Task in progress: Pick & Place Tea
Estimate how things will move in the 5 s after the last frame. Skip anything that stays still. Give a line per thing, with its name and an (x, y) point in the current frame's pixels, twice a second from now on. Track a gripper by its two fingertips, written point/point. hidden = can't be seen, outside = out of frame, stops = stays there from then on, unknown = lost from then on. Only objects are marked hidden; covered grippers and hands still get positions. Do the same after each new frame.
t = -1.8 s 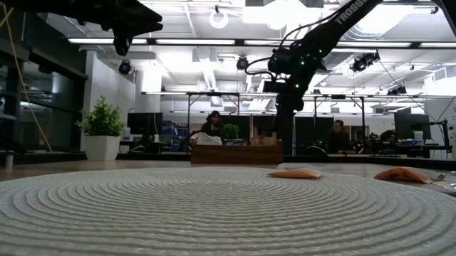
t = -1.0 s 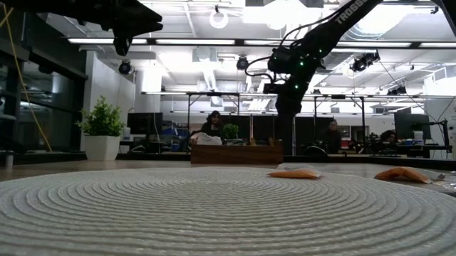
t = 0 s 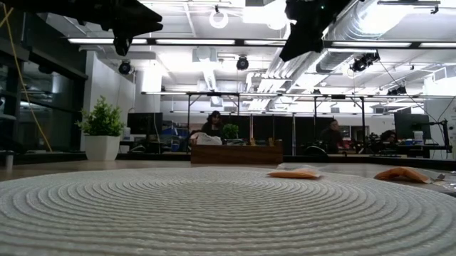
white and orange tea bag: (295, 171) (295, 171) (295, 171) (295, 171) (295, 171) (295, 171) (295, 171) (295, 171) (300, 170) (306, 168) (311, 167)
robot's left gripper: (163, 27)/(162, 20) (163, 27)/(162, 20) (163, 27)/(162, 20) (166, 33)/(165, 26) (178, 60)/(176, 52) (205, 63)/(204, 53) (263, 95)/(264, 88) (291, 134)/(299, 129) (277, 142)/(287, 137) (286, 176)/(297, 172) (283, 184)/(294, 181)
robot's right gripper: (280, 57)/(282, 61) (280, 50)/(282, 54) (281, 40)/(283, 46) (298, 39)/(299, 46) (304, 46)/(307, 50) (312, 55)/(315, 58) (323, 78)/(326, 82) (344, 76)/(348, 82) (348, 78)/(351, 84) (348, 78)/(351, 84) (342, 65)/(346, 75)

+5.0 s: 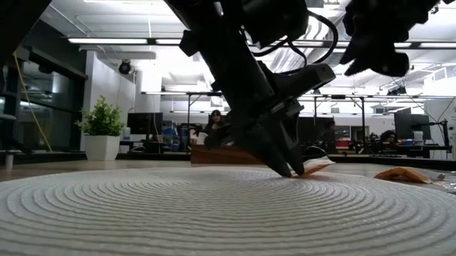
white and orange tea bag: (311, 167) (311, 167) (315, 166) (318, 166) (318, 165) (317, 164) (317, 164) (316, 161) (310, 155) (302, 148) (289, 119)
round woven placemat: (225, 212) (225, 212) (227, 212) (228, 212) (228, 212) (228, 212) (228, 212) (228, 212) (220, 212) (210, 211) (208, 211)
robot's left gripper: (283, 184)/(294, 181) (284, 184)/(295, 180) (288, 182)/(300, 178) (294, 178)/(305, 174) (294, 178)/(305, 174) (294, 178)/(305, 174) (294, 179)/(305, 175) (294, 180)/(305, 176) (298, 180)/(316, 171) (263, 112)/(282, 100) (204, 43)/(205, 43)
robot's right gripper: (342, 65)/(346, 75) (346, 108)/(353, 124) (349, 120)/(363, 146) (313, 138)/(329, 162) (302, 147)/(319, 168) (308, 153)/(317, 164) (310, 158)/(310, 159) (305, 156)/(305, 156) (302, 147)/(302, 147) (298, 140)/(298, 140) (290, 112)/(290, 112)

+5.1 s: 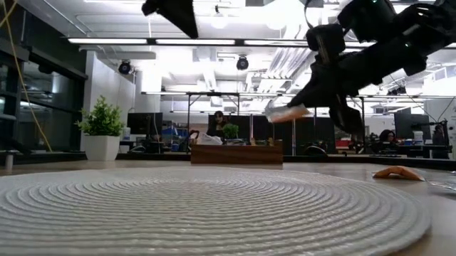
white and orange tea bag: (286, 112) (259, 78) (227, 86) (216, 107) (214, 122) (214, 125) (198, 124) (204, 133) stops
robot's left gripper: (195, 38)/(195, 38) (167, 59)/(167, 59) (161, 62)/(161, 62) (154, 71)/(154, 71) (154, 78)/(154, 78) (151, 85)/(151, 85) (152, 87)/(152, 87) stops
robot's right gripper: (287, 106)/(287, 106) (261, 71)/(261, 71) (230, 77)/(230, 77) (212, 97)/(212, 98) (216, 112)/(216, 112) (216, 114)/(216, 114) (199, 113)/(199, 113) (208, 124)/(208, 124) stops

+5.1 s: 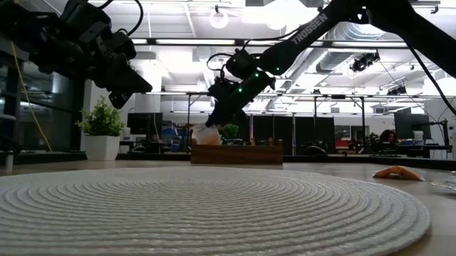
white and orange tea bag: (400, 173) (400, 173) (400, 173) (400, 173) (400, 173) (400, 173) (400, 173) (400, 173) (400, 173) (394, 173) (376, 173)
robot's right gripper: (207, 123)/(207, 123) (206, 123)/(210, 125) (207, 107)/(212, 110) (247, 108)/(251, 112) (292, 94)/(298, 101) (353, 128)/(365, 135) (400, 140)/(417, 147) (409, 145)/(439, 153) (405, 159)/(446, 168) (404, 174)/(444, 182) (390, 155)/(427, 166)

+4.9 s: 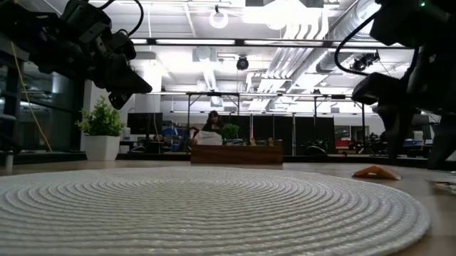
white and orange tea bag: (376, 173) (375, 172) (372, 172) (371, 173) (364, 173) (340, 164) (316, 143) (291, 122) (264, 97) (233, 99) (222, 109)
robot's right gripper: (393, 158)/(431, 169) (371, 160)/(405, 171) (362, 167)/(396, 179) (369, 171)/(386, 177) (373, 173)/(374, 173) (356, 163)/(356, 163) (332, 133)/(332, 134) (303, 103)/(303, 103) (274, 83)/(274, 83) (247, 90)/(247, 90) (215, 99)/(215, 99)

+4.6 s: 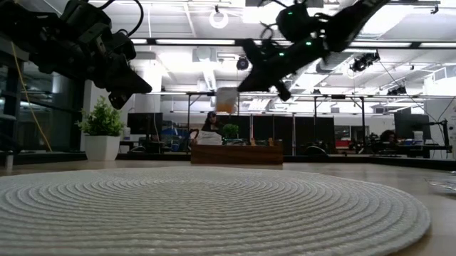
white and orange tea bag: (227, 100) (221, 112) (216, 123) (211, 132) (209, 136) stops
robot's right gripper: (238, 89)/(238, 89) (213, 101)/(213, 101) (221, 109)/(221, 109) (219, 124)/(219, 124) (224, 130)/(224, 130) (224, 130)/(224, 130) (224, 130)/(225, 130) (225, 117)/(227, 119) (217, 102)/(217, 102) (210, 107)/(210, 107) (202, 84)/(202, 84)

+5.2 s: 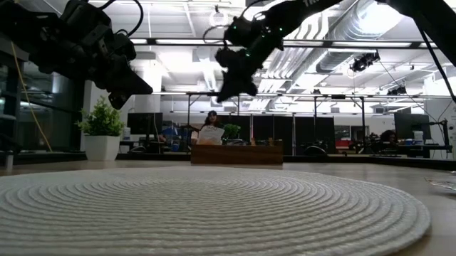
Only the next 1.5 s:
robot's right gripper: (217, 100)/(217, 100) (271, 111)/(271, 111) (329, 99)/(329, 99) (439, 95)/(439, 95)

